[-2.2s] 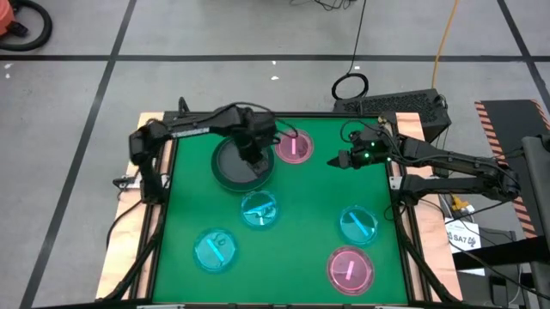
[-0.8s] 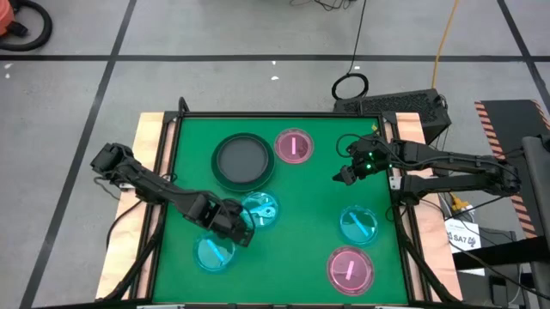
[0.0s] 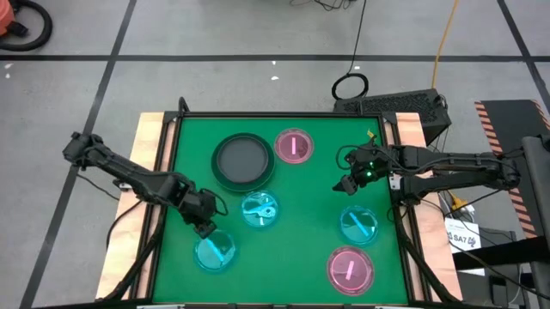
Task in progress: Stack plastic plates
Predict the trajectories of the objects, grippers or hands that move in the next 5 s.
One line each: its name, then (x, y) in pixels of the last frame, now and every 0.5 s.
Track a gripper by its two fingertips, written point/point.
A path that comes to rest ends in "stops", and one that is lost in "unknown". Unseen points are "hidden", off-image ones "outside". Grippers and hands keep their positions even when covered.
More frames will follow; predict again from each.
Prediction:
translucent blue plate: (215, 250) (215, 250) (216, 250) (217, 251) (225, 254) (240, 255) (240, 255) (240, 256) (241, 255) (245, 253) (256, 251)
robot's left gripper: (201, 225)/(207, 231) (203, 226)/(209, 234) (203, 231)/(209, 239) (207, 235)/(208, 237) (213, 238)/(214, 239) (230, 226)/(231, 227) (224, 219)/(226, 221) (225, 228)/(232, 232) (224, 236)/(231, 242) (232, 237)/(232, 238) (243, 234)/(243, 234)

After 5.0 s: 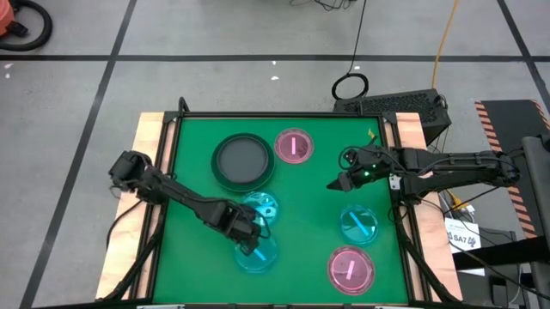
translucent blue plate: (256, 251) (265, 227) (265, 189) (264, 148) (254, 125) (241, 136) (242, 148) (242, 154) (243, 157) stops
robot's left gripper: (243, 234)/(243, 234) (252, 208)/(252, 209) (255, 172)/(255, 172) (246, 126)/(246, 126) (236, 108)/(236, 108) (226, 121)/(226, 121) (231, 133)/(231, 133) (231, 137)/(231, 138) (229, 137)/(233, 140) (229, 134)/(235, 139) (229, 139)/(234, 146)
robot's right gripper: (327, 186)/(332, 184) (320, 179)/(323, 179) (323, 174)/(324, 172) (324, 171)/(325, 164) (325, 170)/(329, 160) (326, 168)/(331, 158) (327, 156)/(334, 148) (328, 147)/(335, 141) (328, 144)/(335, 138) (327, 145)/(335, 141) (319, 148)/(328, 150)

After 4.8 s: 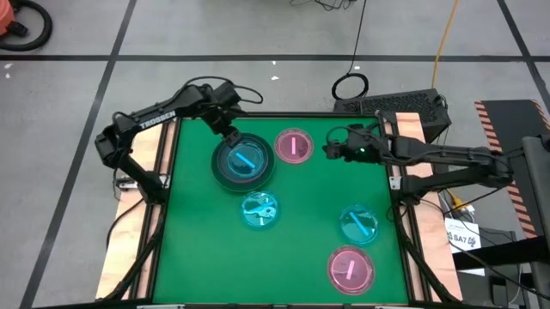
translucent pink plate: (294, 146) (294, 146) (294, 146) (294, 146) (294, 146) (295, 146) (291, 147) (289, 136) (285, 132) (279, 129) (274, 126)
robot's left gripper: (230, 134)/(235, 140) (231, 144)/(236, 150) (224, 138)/(229, 145) (203, 127)/(209, 132) (203, 127)/(209, 133) (202, 125)/(208, 132) (202, 124)/(208, 131) (202, 124)/(208, 131) (202, 124)/(209, 130) (203, 152)/(209, 159) (202, 161)/(208, 166)
robot's right gripper: (323, 146)/(331, 147) (318, 147)/(327, 149) (320, 146)/(329, 148) (314, 143)/(322, 145) (307, 145)/(314, 148) (310, 147)/(311, 148) (307, 146)/(307, 146) (306, 136)/(306, 136) (304, 132)/(304, 132) (301, 134)/(301, 134) (293, 129)/(293, 129)

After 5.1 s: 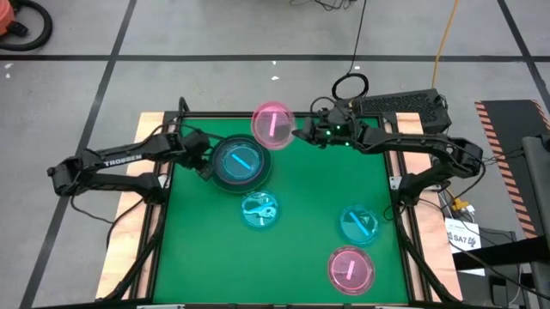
translucent pink plate: (273, 125) (274, 125) (275, 128) (272, 133) (272, 133) (272, 132) (275, 129) (274, 127) (266, 129) (247, 143) (243, 160)
robot's left gripper: (202, 161)/(208, 167) (203, 167)/(210, 171) (211, 166)/(218, 170) (215, 158)/(222, 162) (223, 154)/(229, 159) (233, 154)/(239, 158) (243, 157)/(246, 161) (244, 153)/(247, 158) (217, 137)/(222, 141) (211, 125)/(216, 129) (212, 125)/(216, 128)
robot's right gripper: (292, 131)/(292, 131) (293, 131)/(293, 131) (294, 133)/(294, 133) (291, 138)/(291, 138) (290, 137)/(290, 137) (290, 135)/(290, 135) (291, 134)/(291, 134) (291, 134)/(291, 134) (288, 133)/(288, 133) (261, 146)/(261, 146) (261, 157)/(262, 157)

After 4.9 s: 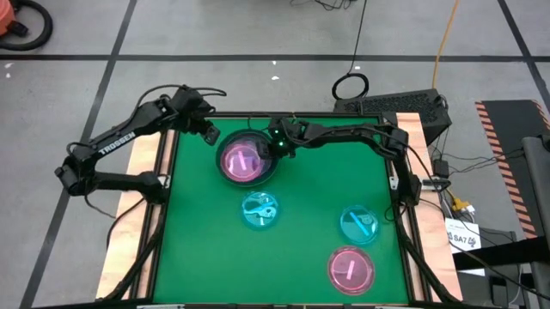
robot's left gripper: (212, 125)/(216, 128) (213, 125)/(217, 129) (213, 125)/(217, 129) (219, 133)/(223, 137) (225, 144)/(228, 149) (227, 153)/(230, 158) (229, 166)/(233, 171) (229, 182)/(232, 187) (228, 194)/(232, 198) (227, 202)/(231, 206) (227, 195)/(231, 199)
robot's right gripper: (260, 157)/(260, 157) (264, 153)/(264, 154) (264, 150)/(266, 150) (257, 145)/(263, 145) (279, 146)/(285, 143) (292, 168)/(296, 164) (288, 184)/(293, 179) (283, 195)/(287, 192) (276, 203)/(282, 199) stops

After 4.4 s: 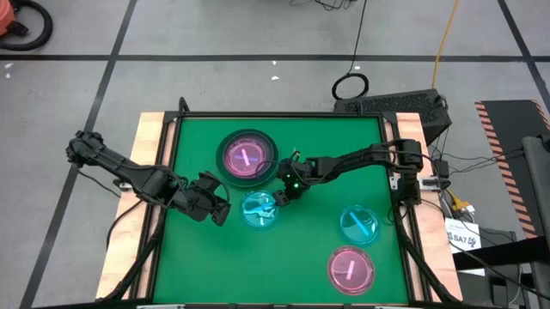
translucent blue plate: (260, 209) (261, 211) (262, 212) (260, 210) (258, 206) (255, 181) (252, 151) (249, 138) (247, 144) (247, 151) (247, 155)
robot's left gripper: (227, 202)/(231, 206) (227, 196)/(232, 200) (227, 193)/(231, 197) (222, 190)/(226, 195) (221, 187)/(225, 192) (210, 161)/(215, 166) (195, 142)/(199, 147) stops
robot's right gripper: (275, 205)/(281, 201) (276, 202)/(279, 201) (277, 200)/(277, 200) (276, 202)/(276, 202) (276, 194)/(276, 194) (275, 183)/(275, 183) (272, 146)/(272, 146) (270, 133)/(270, 133) (268, 144)/(268, 144) (263, 150)/(263, 150) (263, 151)/(266, 152)

